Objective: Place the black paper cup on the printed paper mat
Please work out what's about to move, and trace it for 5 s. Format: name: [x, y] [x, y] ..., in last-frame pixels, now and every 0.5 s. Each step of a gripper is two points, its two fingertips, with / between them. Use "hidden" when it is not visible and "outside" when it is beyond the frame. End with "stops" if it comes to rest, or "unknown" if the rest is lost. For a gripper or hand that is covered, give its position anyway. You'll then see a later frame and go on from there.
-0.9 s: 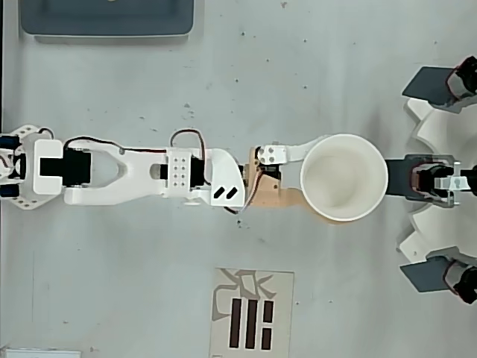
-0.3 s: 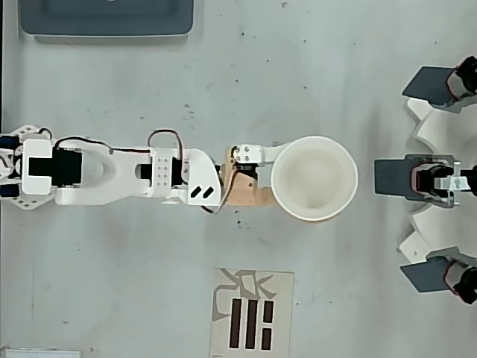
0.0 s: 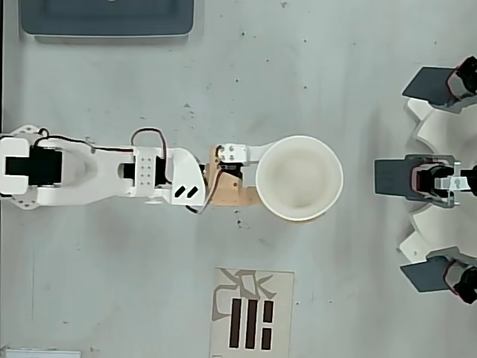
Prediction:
black paper cup with white interior: [298, 178] [262, 178] [232, 200] [213, 237] [214, 284] [226, 328] [243, 343] [249, 343] [252, 341] [255, 337] [255, 337]
gripper: [303, 184]/[303, 178] [267, 183]/[267, 177] [230, 193]/[230, 188] [213, 240]/[214, 236] [204, 291]/[205, 289] [228, 335]/[229, 333] [248, 347]/[249, 345] [253, 347]/[254, 345] [253, 346]/[260, 338] [241, 348]/[272, 307] [207, 346]/[252, 293]

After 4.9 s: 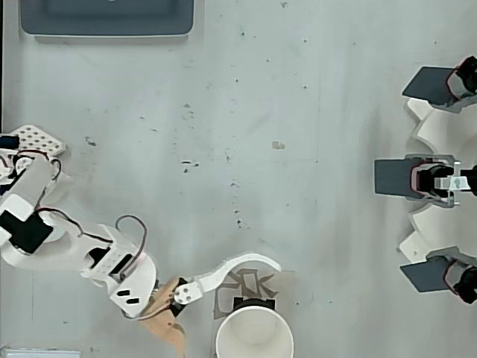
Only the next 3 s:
gripper: [218, 351]/[261, 298] [185, 333]/[229, 281] [192, 298]/[216, 261] [217, 218]/[223, 188] [250, 189]/[251, 162] [304, 184]/[304, 158] [326, 172]/[326, 158]

